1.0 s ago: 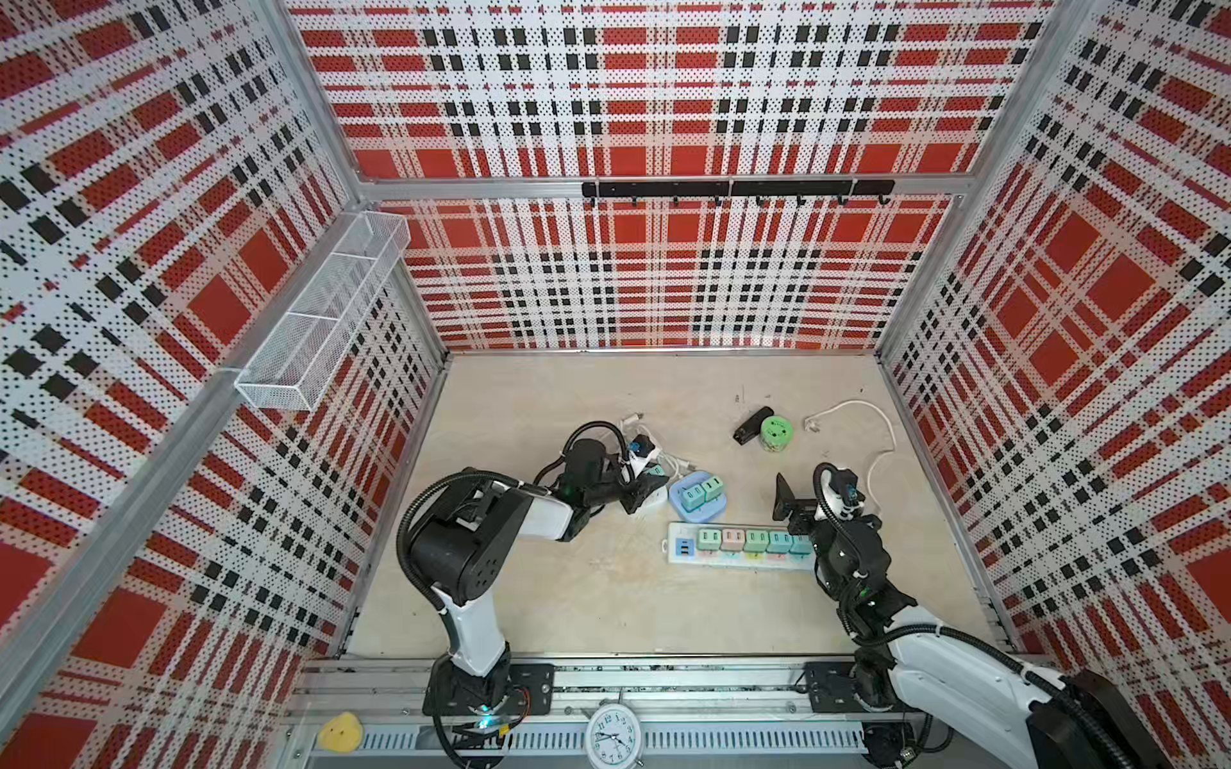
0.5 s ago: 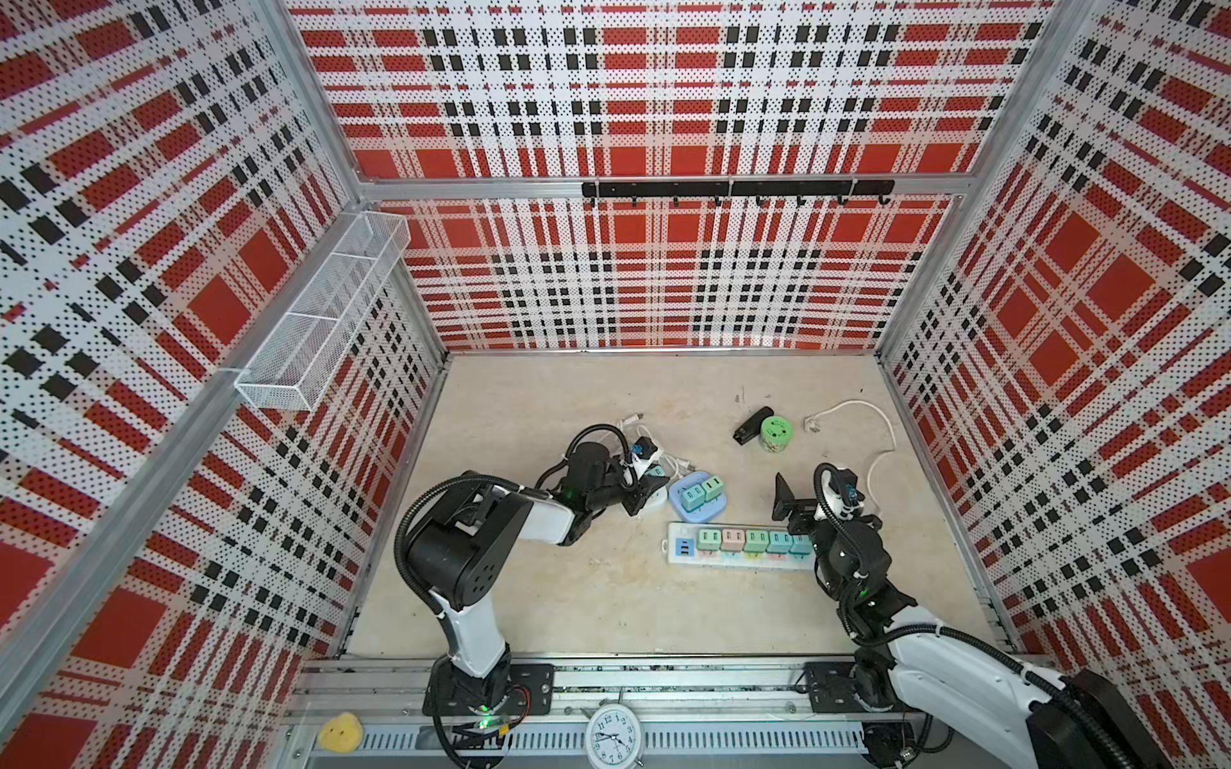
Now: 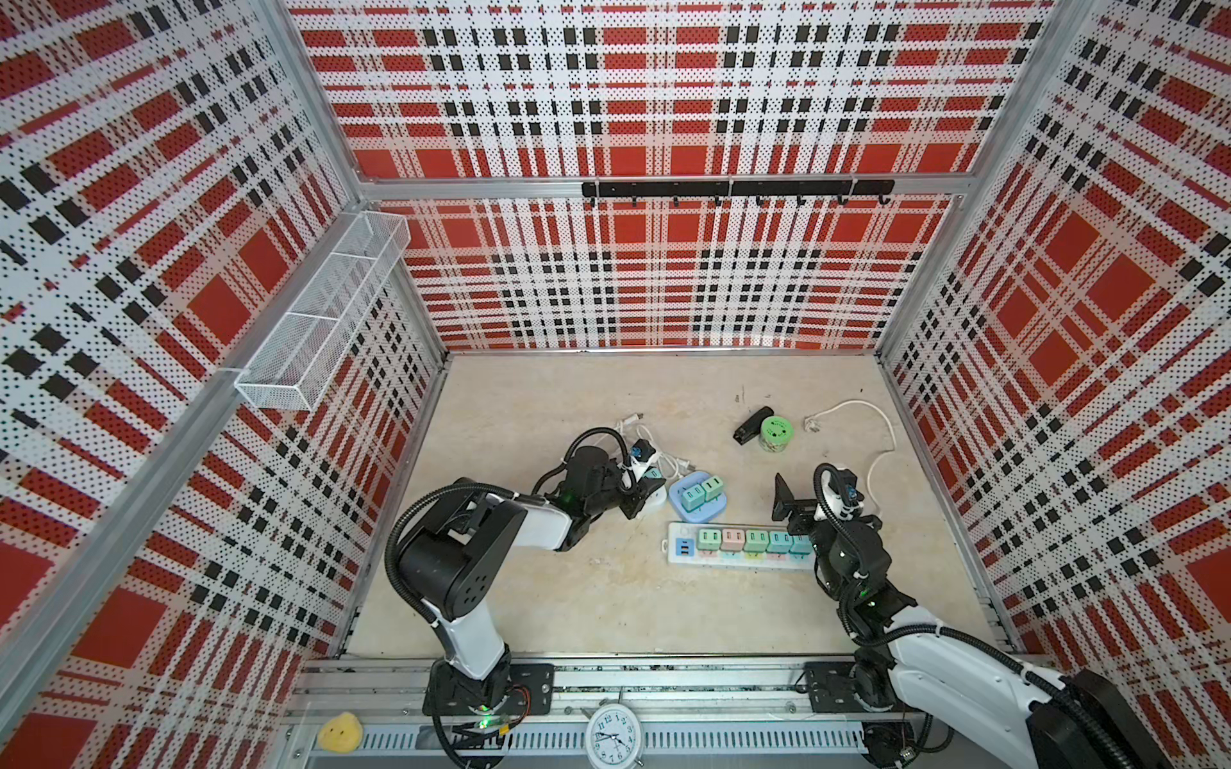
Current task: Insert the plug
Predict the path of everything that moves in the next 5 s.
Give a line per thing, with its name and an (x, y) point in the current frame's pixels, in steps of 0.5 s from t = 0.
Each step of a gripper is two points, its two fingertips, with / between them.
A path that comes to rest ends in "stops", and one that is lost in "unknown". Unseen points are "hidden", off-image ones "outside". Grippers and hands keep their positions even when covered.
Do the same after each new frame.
teal plug: (652, 473) (653, 473) (654, 473) (651, 475) (655, 485) (654, 501) (571, 443) (515, 463) (520, 466) (571, 468) (635, 468)
left gripper: (650, 465)/(664, 481) (651, 465)/(665, 481) (652, 465)/(665, 481) (649, 468)/(662, 482) (653, 477)/(667, 491) (654, 493)/(668, 508) (568, 435)/(587, 443) (509, 459)/(531, 460) (514, 461)/(535, 462) (565, 461)/(584, 468) (631, 460)/(647, 473)
right gripper: (779, 475)/(818, 475) (779, 475)/(818, 475) (779, 475)/(818, 475) (779, 475)/(818, 475) (779, 475)/(818, 475) (777, 475)/(818, 473) (646, 482)/(663, 475) (590, 501)/(607, 487) (602, 518)/(617, 503) (642, 507)/(659, 495) (713, 475)/(735, 472)

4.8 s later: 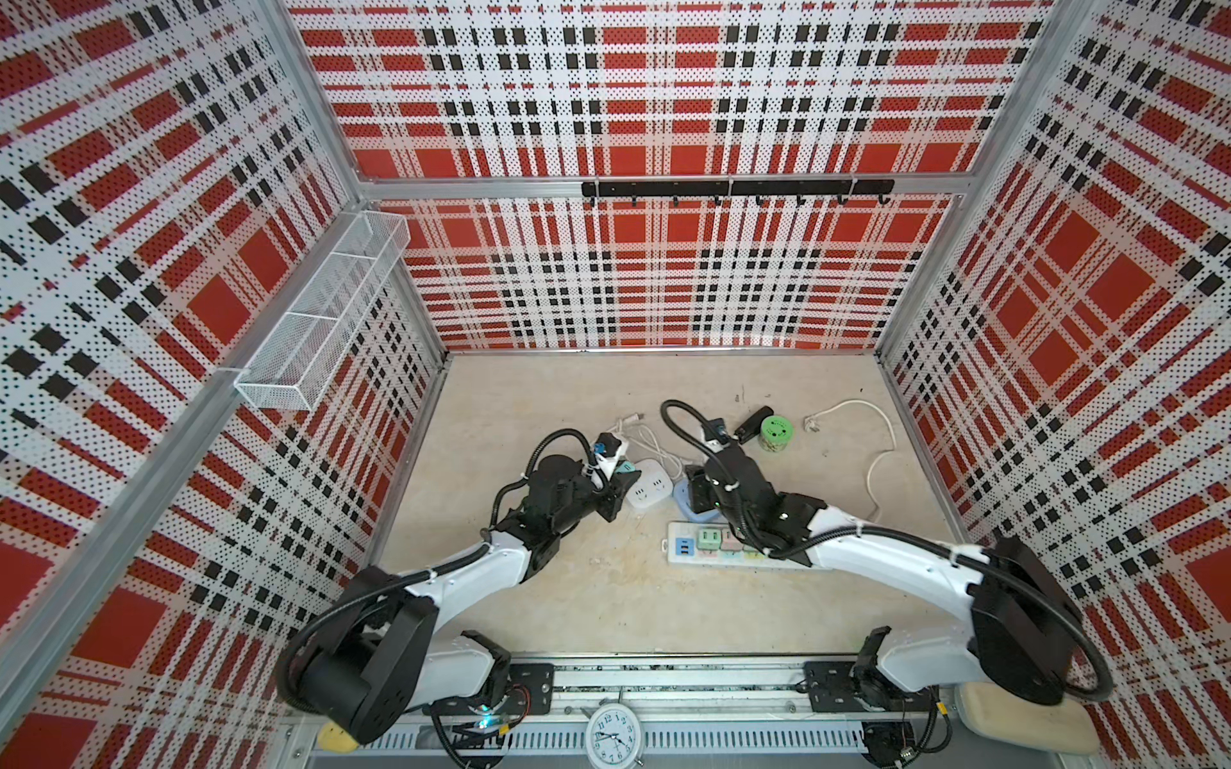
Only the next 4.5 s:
teal plug: (627, 469) (648, 465) (650, 463) (656, 465) (663, 467) (667, 471) stops
left gripper: (623, 461)/(639, 475) (646, 457)/(662, 471) (648, 456)/(664, 469) (654, 458)/(669, 471) (661, 459)/(674, 474) (664, 462)/(676, 477) (657, 462)/(680, 490) (599, 438)/(628, 458) (536, 451)/(565, 454) (526, 461)/(553, 463)
right gripper: (689, 479)/(710, 475) (756, 468)/(781, 467) (758, 473)/(783, 471) (762, 473)/(787, 471) (763, 474)/(788, 472) (764, 474)/(789, 473) (759, 469)/(791, 470) (806, 451)/(871, 463) (816, 458)/(894, 469) (807, 456)/(877, 464)

